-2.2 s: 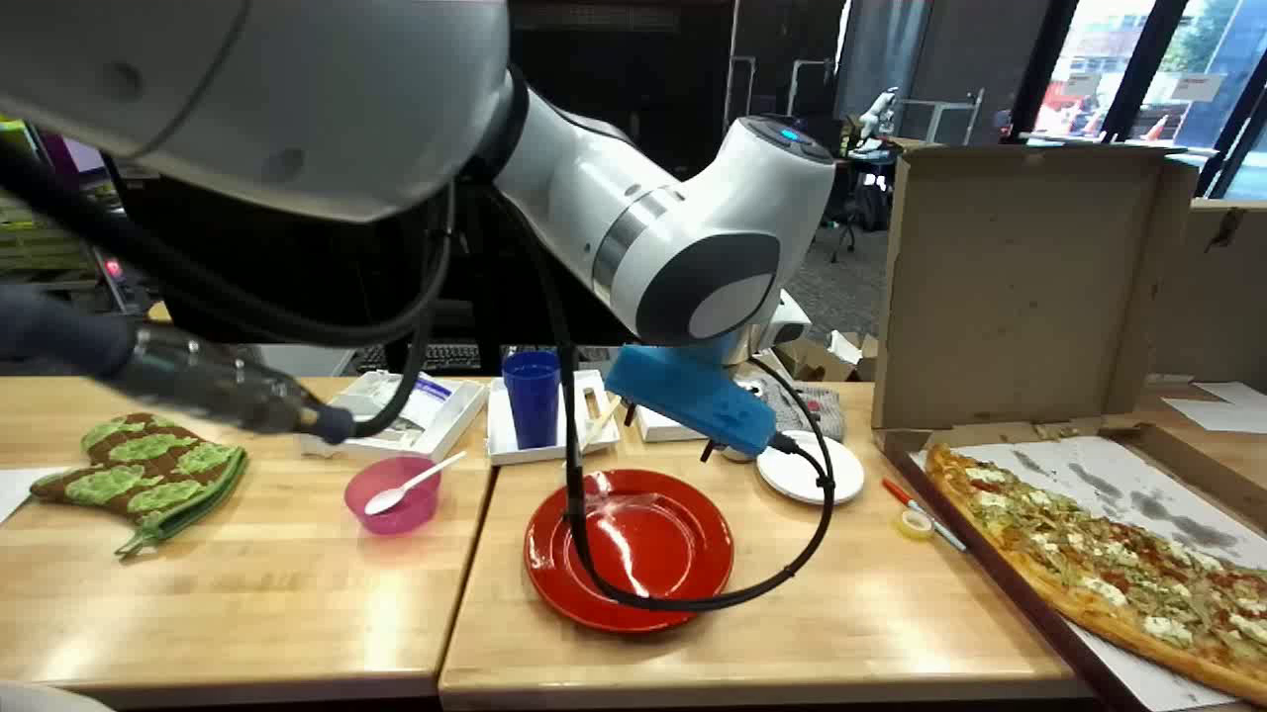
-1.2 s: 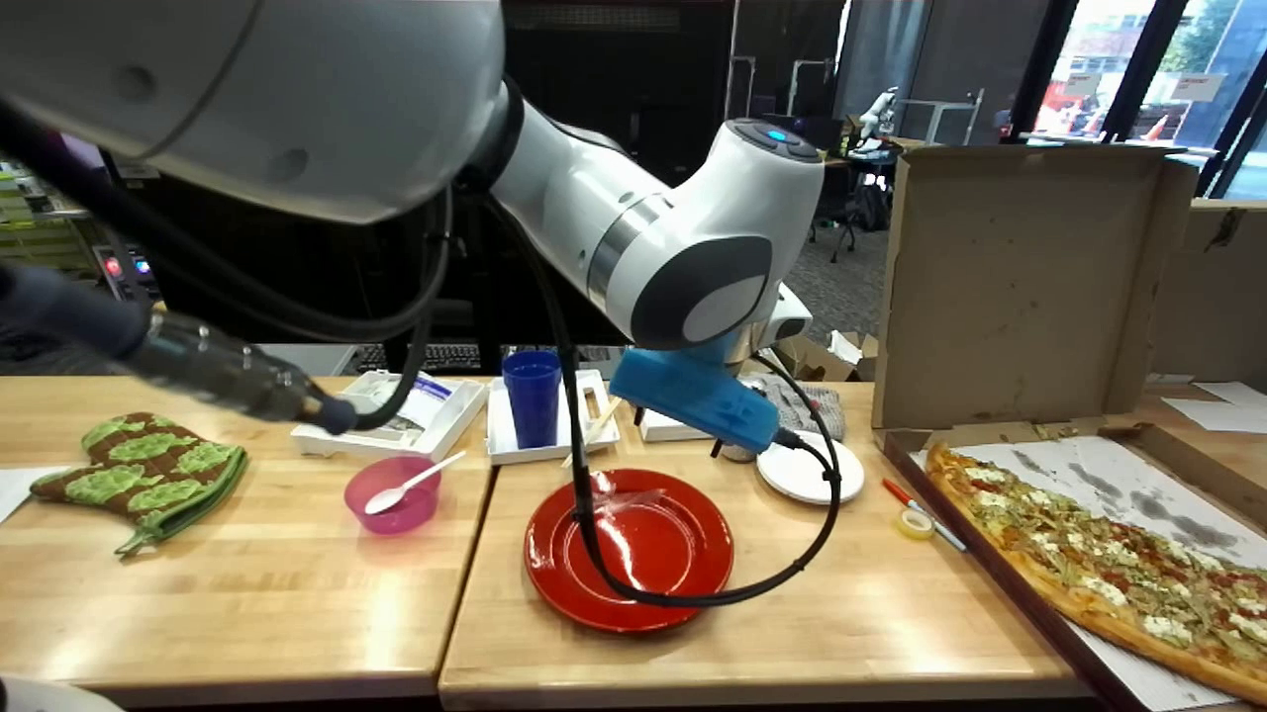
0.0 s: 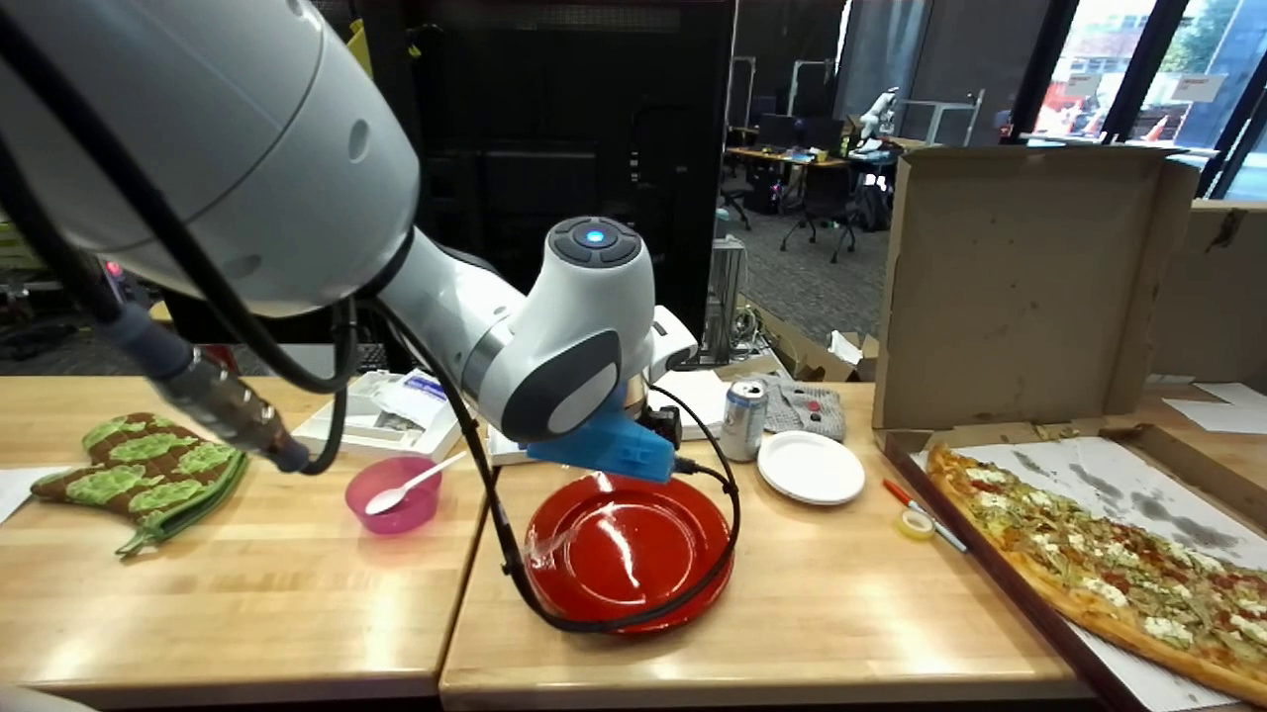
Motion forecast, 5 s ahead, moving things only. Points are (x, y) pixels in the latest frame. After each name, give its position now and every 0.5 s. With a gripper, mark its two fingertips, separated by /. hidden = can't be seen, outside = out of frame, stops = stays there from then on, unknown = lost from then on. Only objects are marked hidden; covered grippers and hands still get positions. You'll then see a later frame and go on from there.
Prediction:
gripper: (653, 456)/(588, 444) (657, 456)/(592, 445) (599, 489)/(532, 478) (523, 475)/(452, 467) (468, 454)/(396, 452) (424, 436)/(352, 447) (402, 422)/(333, 445) (401, 422)/(332, 445) (406, 422)/(338, 445) (396, 406)/(333, 437) (386, 384)/(334, 421)

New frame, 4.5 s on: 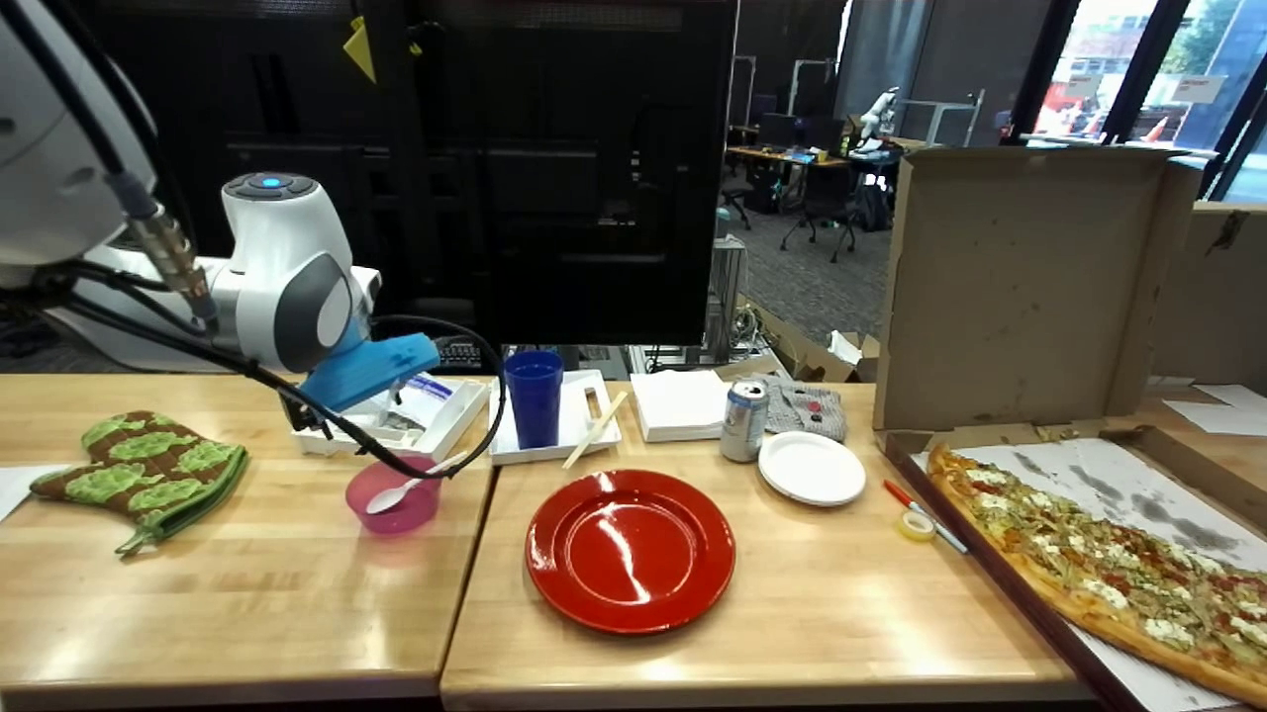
white and purple packet: (408, 403) (409, 403) (411, 402) (412, 402) (413, 403) (415, 403) (421, 399) (427, 395) (428, 392) (424, 377) (406, 364)
gripper: (394, 404)/(332, 436) (387, 382)/(336, 420) (407, 370)/(365, 411) (410, 375)/(371, 415) (417, 380)/(377, 419) (422, 381)/(382, 418) (412, 388)/(387, 412) (400, 399)/(398, 401) (397, 394)/(397, 394) (390, 371)/(389, 371) (380, 352)/(380, 353)

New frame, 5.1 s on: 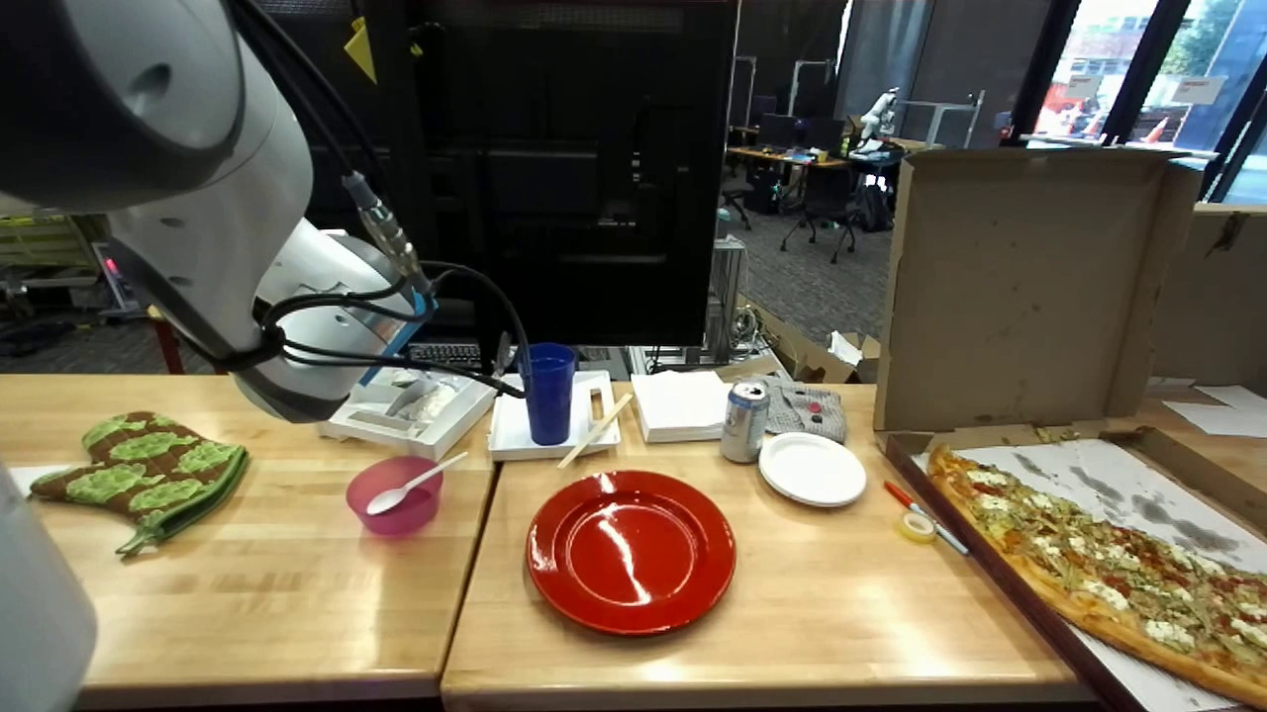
white and purple packet: (404, 362) (403, 349) (402, 336) (427, 328) (461, 324) (479, 310) (468, 299) (462, 300) (467, 311) (454, 326) (421, 347)
gripper: (379, 349)/(379, 350) (378, 316)/(377, 317) (383, 287)/(382, 287) (419, 278)/(419, 278) (467, 278)/(466, 279) (479, 268)/(479, 268) (473, 248)/(472, 249) (460, 248)/(460, 249) (470, 273)/(470, 274) (459, 279)/(459, 279) (417, 307)/(416, 307)

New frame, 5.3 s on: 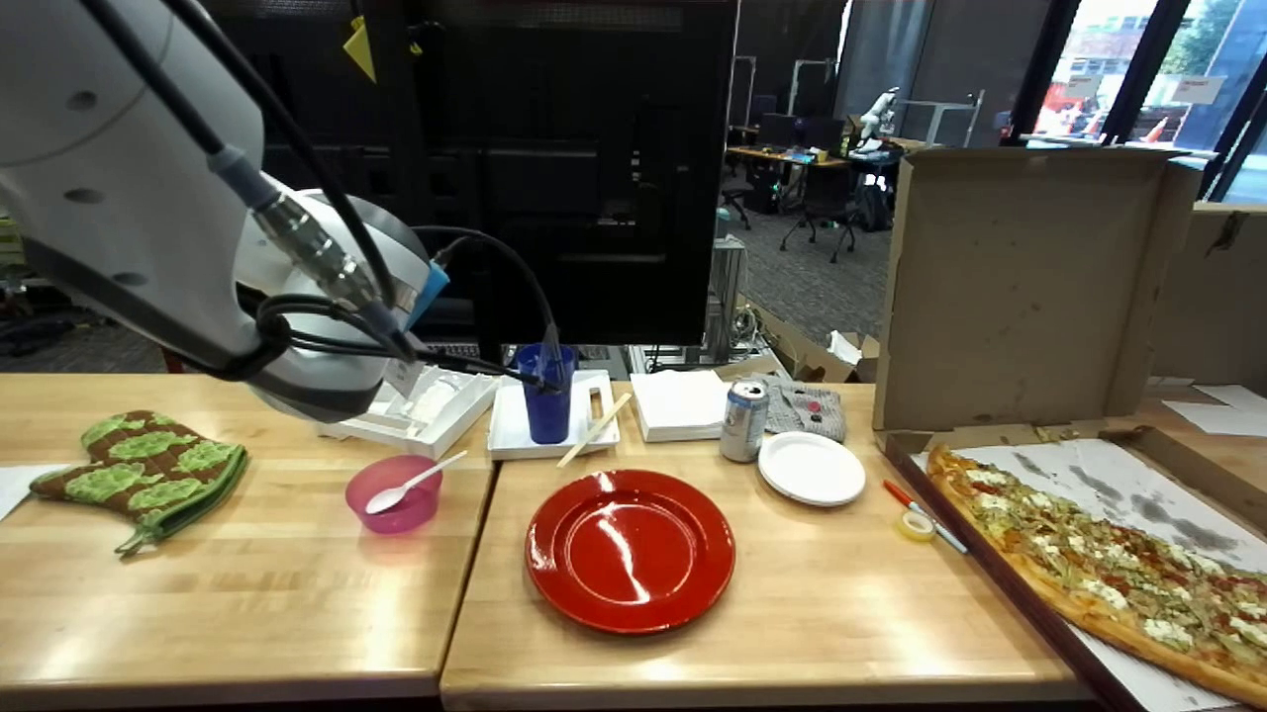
white and purple packet: (398, 364) (354, 388) (317, 416) (303, 438) (295, 468) (289, 477) (289, 477) (289, 477) (289, 474) (281, 491) (271, 515)
gripper: (387, 318)/(387, 318) (339, 336)/(339, 337) (292, 367)/(292, 367) (275, 391)/(274, 392) (272, 433)/(270, 436) (277, 440)/(254, 477) (281, 427)/(241, 489) (279, 426)/(238, 489) (269, 418)/(230, 482) (253, 395)/(218, 463) (253, 383)/(218, 451)

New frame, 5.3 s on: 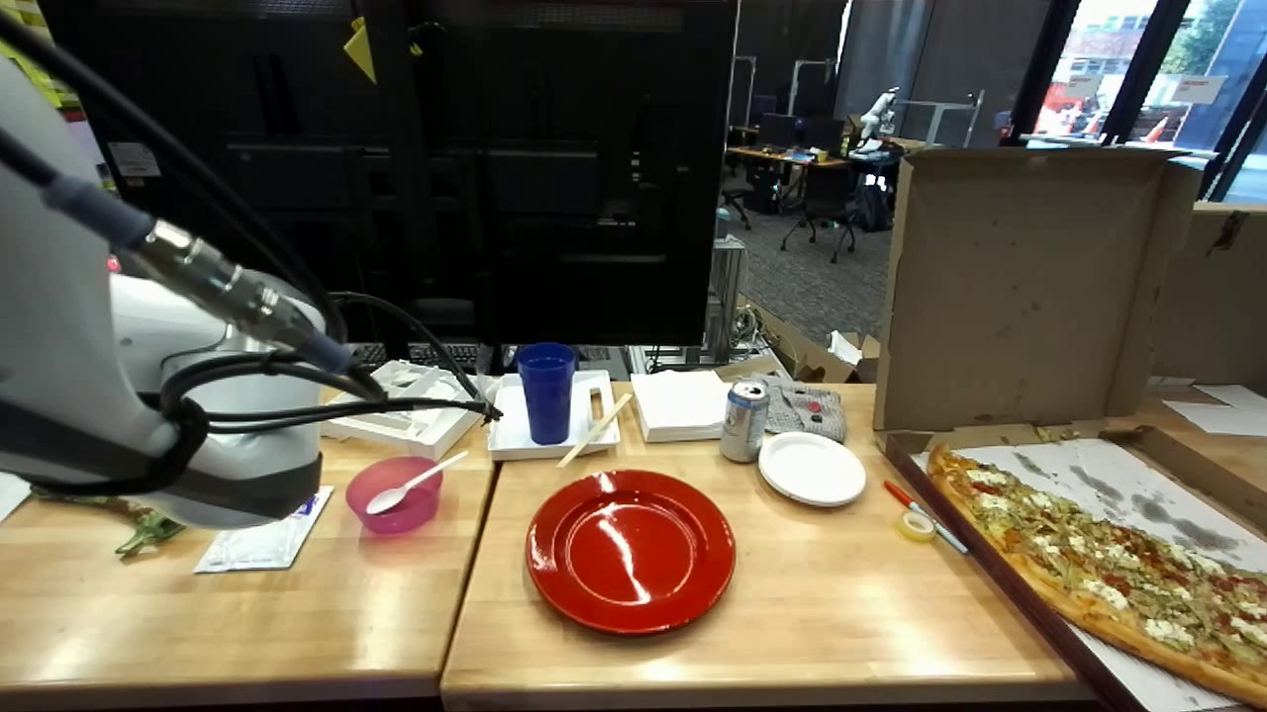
gripper: (259, 381)/(224, 449) (303, 378)/(264, 442) (333, 430)/(289, 490) (328, 459)/(281, 516) (309, 468)/(261, 526) (306, 469)/(258, 527) (285, 472)/(233, 531) (236, 504)/(183, 568) (209, 513)/(161, 580) (214, 517)/(165, 584) (232, 524)/(187, 594)

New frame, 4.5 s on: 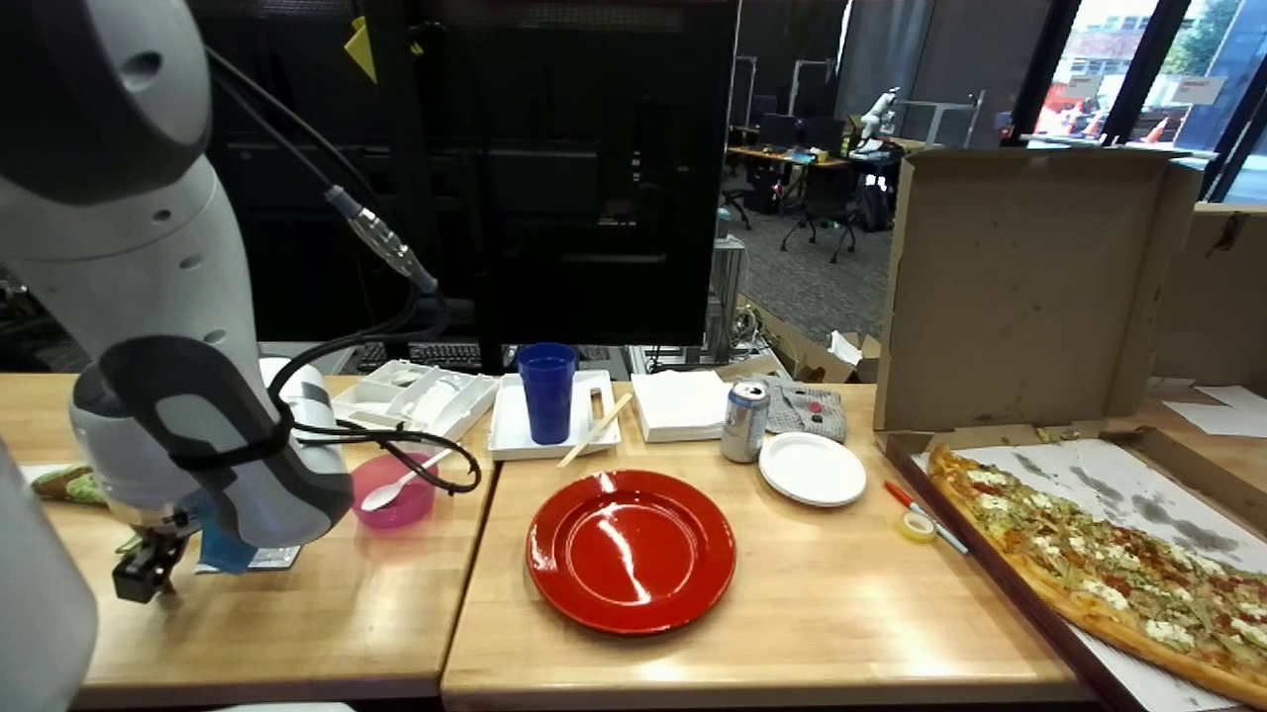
gripper: (213, 517)/(165, 584) (229, 524)/(184, 594) (247, 514)/(209, 583) (237, 483)/(203, 553) (233, 476)/(202, 548) (251, 488)/(220, 559) (270, 497)/(246, 571) (266, 485)/(252, 559) (295, 444)/(290, 513) (312, 380)/(313, 445) (333, 344)/(336, 406)

